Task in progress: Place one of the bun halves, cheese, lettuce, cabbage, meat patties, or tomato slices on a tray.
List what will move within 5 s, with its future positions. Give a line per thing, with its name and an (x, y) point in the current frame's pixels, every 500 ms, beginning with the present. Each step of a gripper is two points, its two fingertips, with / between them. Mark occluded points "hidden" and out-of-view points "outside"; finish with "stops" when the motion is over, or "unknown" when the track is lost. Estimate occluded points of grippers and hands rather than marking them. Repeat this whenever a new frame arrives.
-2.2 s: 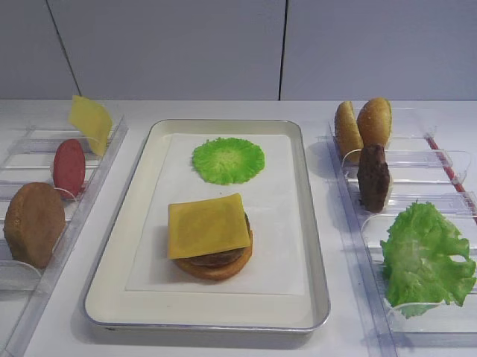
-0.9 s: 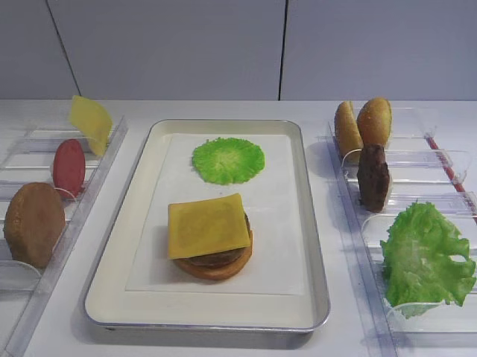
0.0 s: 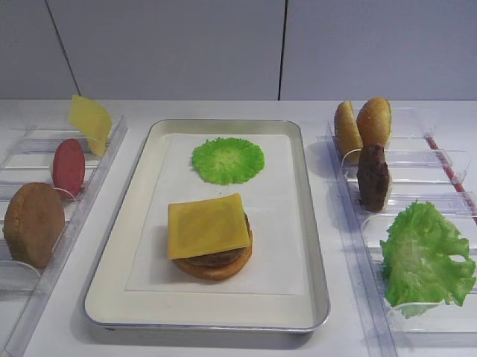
sesame top bun half: (348, 132) (348, 132) (348, 132) (348, 132) (348, 132) (348, 132) (349, 132) (350, 104) (376, 57) (418, 82) (456, 138)
robot's right gripper: outside outside (321, 24)/(359, 21) (316, 64)/(353, 63) (319, 97)/(354, 96) (322, 123)/(355, 120) (335, 122)/(350, 121) (332, 99)/(348, 98) (347, 4)/(367, 6) (458, 72)/outside (448, 119)/(471, 120)

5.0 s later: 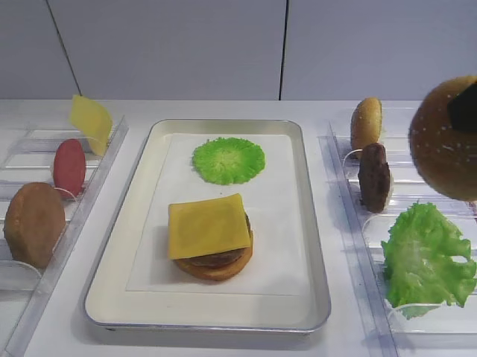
sesame top bun half: (456, 138) (328, 161) (268, 176) (210, 192) (207, 202) (204, 213) (206, 218) (210, 220) (213, 224) stops
robot's right gripper: (448, 119)/(471, 120) (315, 137)/(332, 141) (259, 106)/(267, 119) (211, 162)/(220, 174) (202, 181)/(211, 192) (204, 188)/(212, 198) (200, 184)/(217, 204) (223, 179)/(244, 190) (277, 136)/(302, 135) (382, 65)/(417, 54) outside

